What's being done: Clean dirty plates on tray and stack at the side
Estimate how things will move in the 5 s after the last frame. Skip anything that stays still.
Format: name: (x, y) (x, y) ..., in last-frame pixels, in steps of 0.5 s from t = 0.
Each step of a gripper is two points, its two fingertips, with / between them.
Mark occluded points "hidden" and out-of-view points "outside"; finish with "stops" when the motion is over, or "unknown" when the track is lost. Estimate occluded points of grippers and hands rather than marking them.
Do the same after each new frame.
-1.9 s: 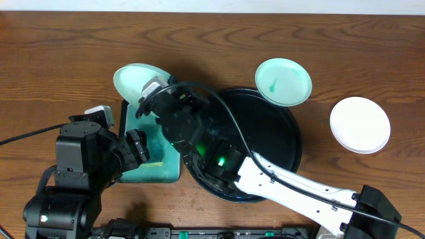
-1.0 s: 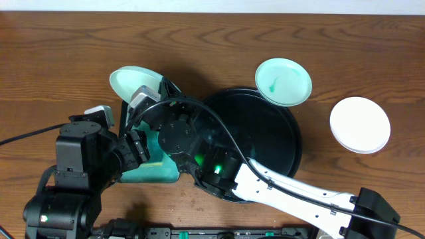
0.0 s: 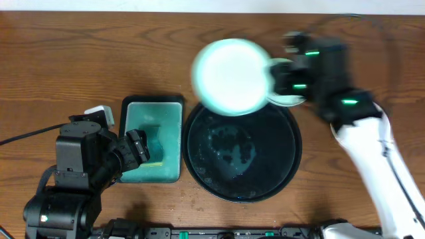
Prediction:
mint green plate: (232, 77) (290, 98) (348, 120) (361, 124) stops
mint green plate: (284, 82) (284, 82) (284, 82) (283, 82) (286, 88) (300, 114) (299, 116) (280, 127) (278, 127) (244, 140) (226, 147)
robot's right gripper: (276, 70)/(276, 70) (399, 127)/(399, 127) (373, 121)/(381, 134) (305, 90)/(319, 96) (298, 100)/(298, 100) (286, 105)/(286, 105) (286, 116)/(286, 116) (230, 141)/(233, 140) (264, 120)/(264, 120) (216, 158)/(216, 158) (254, 111)/(260, 109)

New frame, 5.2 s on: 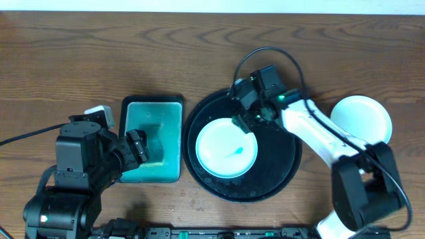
mint green plate: (226, 147) (228, 145) (228, 139) (230, 136) (232, 136) (234, 137) (235, 138) (236, 139) (236, 139) (234, 137) (230, 135)
robot's left gripper: (114, 142)/(144, 133) (114, 142)/(144, 133) (114, 142)/(144, 133) (114, 142)/(144, 133) (114, 142)/(144, 133) (114, 142)/(144, 133) (117, 141)/(146, 132) (125, 144)/(151, 135) (146, 149)/(153, 147) (146, 145)/(147, 144) (156, 142)/(158, 142)
robot's right gripper: (235, 121)/(247, 111) (231, 121)/(233, 116) (242, 125)/(242, 125) (259, 138)/(262, 138) (254, 125)/(262, 124) (263, 132)/(263, 132) (263, 136)/(268, 136) (263, 145)/(272, 145) (261, 158)/(269, 159) (256, 150)/(263, 150) (257, 148)/(259, 148)

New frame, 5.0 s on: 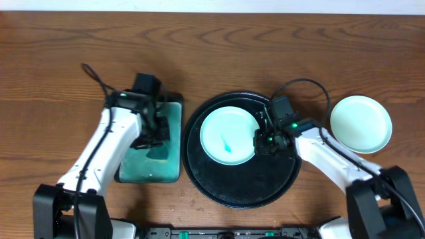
green and yellow sponge: (158, 142) (209, 123) (214, 135) (214, 137) (230, 135) (238, 132) (220, 126) (226, 138) (227, 147) (201, 146) (170, 141)
robot's left gripper: (156, 142)/(158, 142) (209, 123)/(211, 123) (238, 150)/(239, 150) (201, 139)/(202, 139) (239, 129)/(240, 128) (251, 136)/(252, 136) (208, 122)/(210, 122) (224, 131)/(225, 131) (234, 151)/(235, 151) (198, 137)/(200, 137) (156, 114)/(157, 113)

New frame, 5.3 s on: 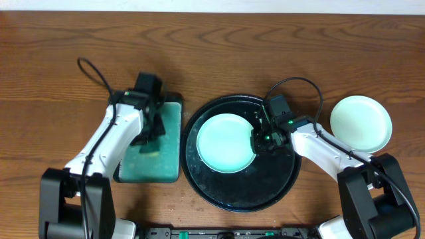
mint green plate: (226, 143) (217, 131) (191, 104) (149, 106) (141, 103) (145, 99) (156, 97) (179, 96) (203, 95) (308, 97) (365, 120)
green and yellow sponge: (151, 139) (146, 149) stops
robot's left gripper: (145, 137)/(147, 137) (131, 141)/(152, 135) (114, 138)/(143, 129) stops
robot's right gripper: (253, 147)/(257, 147) (254, 143)/(254, 143) (216, 86)/(216, 86) (174, 85)/(174, 85) (167, 88)/(167, 88) (169, 85)/(169, 85) (169, 85)/(169, 85) (173, 81)/(173, 81) (226, 81)/(226, 81) (380, 105)/(380, 105) (381, 127)/(392, 140)

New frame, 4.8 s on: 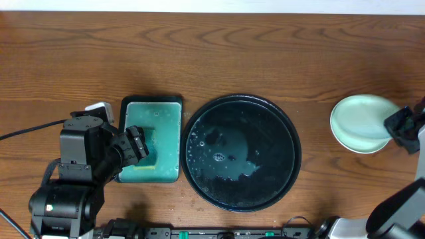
mint green plate: (368, 118) (362, 124) stops
robot's left gripper: (112, 139)/(142, 130) (112, 139)/(142, 130) (112, 139)/(142, 130) (112, 139)/(142, 130) (111, 139)/(142, 130) (112, 139)/(142, 130) (112, 139)/(142, 130) (110, 138)/(141, 129) (109, 115)/(141, 116) (118, 133)/(147, 133) (121, 136)/(149, 136)
robot's right gripper: (397, 134)/(398, 136) (338, 96)/(350, 103) (268, 128)/(295, 114) (286, 109)/(323, 90) (308, 140)/(350, 132) (294, 138)/(330, 131) stops

